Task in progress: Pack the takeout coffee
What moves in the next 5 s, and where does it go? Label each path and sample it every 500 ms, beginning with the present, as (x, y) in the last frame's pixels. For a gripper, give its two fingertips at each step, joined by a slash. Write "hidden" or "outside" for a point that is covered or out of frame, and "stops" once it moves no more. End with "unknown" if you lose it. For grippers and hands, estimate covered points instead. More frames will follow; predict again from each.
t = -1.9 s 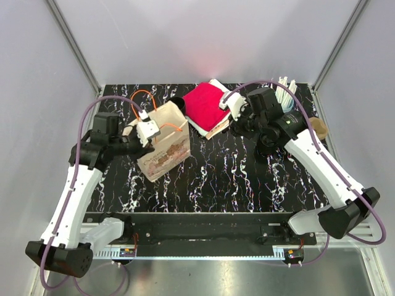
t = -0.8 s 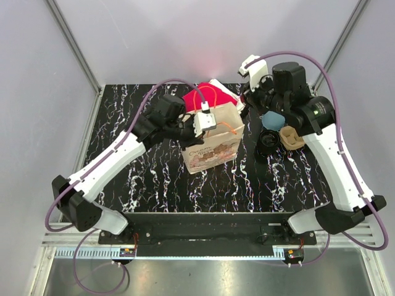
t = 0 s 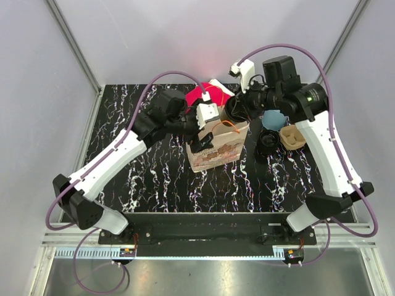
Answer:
black lidded coffee cup: (236, 109) (231, 115) (229, 119) (228, 122) (228, 123) (228, 123) (227, 124) (227, 126) stops
robot's left gripper: (207, 123)/(213, 145) (194, 112)/(203, 136) (184, 112)/(195, 134) (187, 109)/(198, 130) (199, 112)/(205, 128) (204, 124)/(204, 126) (203, 116)/(208, 135) stops
robot's right gripper: (233, 112)/(233, 112) (227, 115)/(227, 115) (225, 117)/(225, 117) (223, 127)/(223, 127) (222, 127)/(222, 127) (223, 127)/(223, 127) (223, 127)/(223, 127) (224, 132)/(224, 132) (224, 135)/(224, 135) stops

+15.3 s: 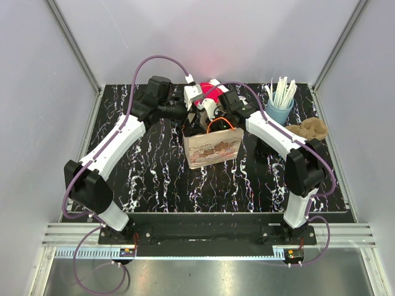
printed paper bag with orange handles: (212, 139) (212, 139) (212, 139) (212, 140) (213, 141) (214, 142) (216, 144) (218, 146) (219, 149) (219, 151) (218, 153)
black lidded coffee cup: (220, 129) (220, 129) (220, 129) (220, 131) (221, 134) (223, 137) (226, 140) (226, 141) hidden hidden (228, 153)
robot's right gripper: (214, 138)/(214, 138) (214, 138)/(214, 138) (214, 138)/(214, 138) (211, 140)/(215, 135) (210, 144)/(217, 133) (211, 148)/(221, 133) (214, 149)/(224, 135) (215, 148)/(225, 133) (213, 146)/(223, 130) (214, 143)/(223, 126) (215, 135)/(224, 115)

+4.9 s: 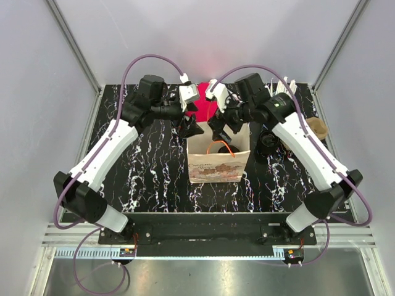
white wrapped straw: (272, 96) hidden hidden hidden hidden hidden hidden hidden (277, 100) (270, 102) (249, 109)
robot's left gripper: (198, 110)/(204, 130) (182, 95)/(193, 117) (148, 100)/(164, 117) (147, 120)/(162, 135) (150, 122)/(164, 137) stops
robot's right gripper: (214, 138)/(223, 119) (230, 128)/(244, 104) (260, 103)/(282, 89) (261, 100)/(274, 94) (263, 97)/(273, 93) (266, 95)/(273, 92) (269, 93)/(269, 93) (272, 92)/(272, 92) (281, 78)/(282, 78) (255, 73)/(256, 73) (253, 90)/(254, 89)

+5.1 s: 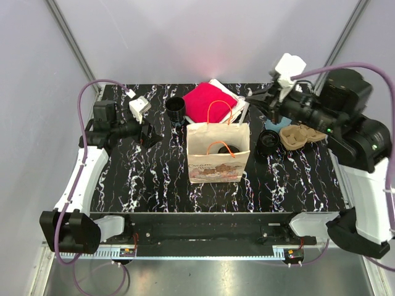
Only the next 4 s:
white wrapped straw: (244, 110) (218, 131) (211, 138) (210, 142) (208, 143) (206, 142) (207, 144) stops
robot's right gripper: (245, 96)/(245, 95) (211, 117)/(211, 117) (196, 127)/(196, 126) (195, 138)/(196, 136) (193, 136)/(196, 122) (187, 125)/(192, 113) (190, 139)/(192, 129) (196, 139)/(198, 129) (191, 150)/(192, 142)

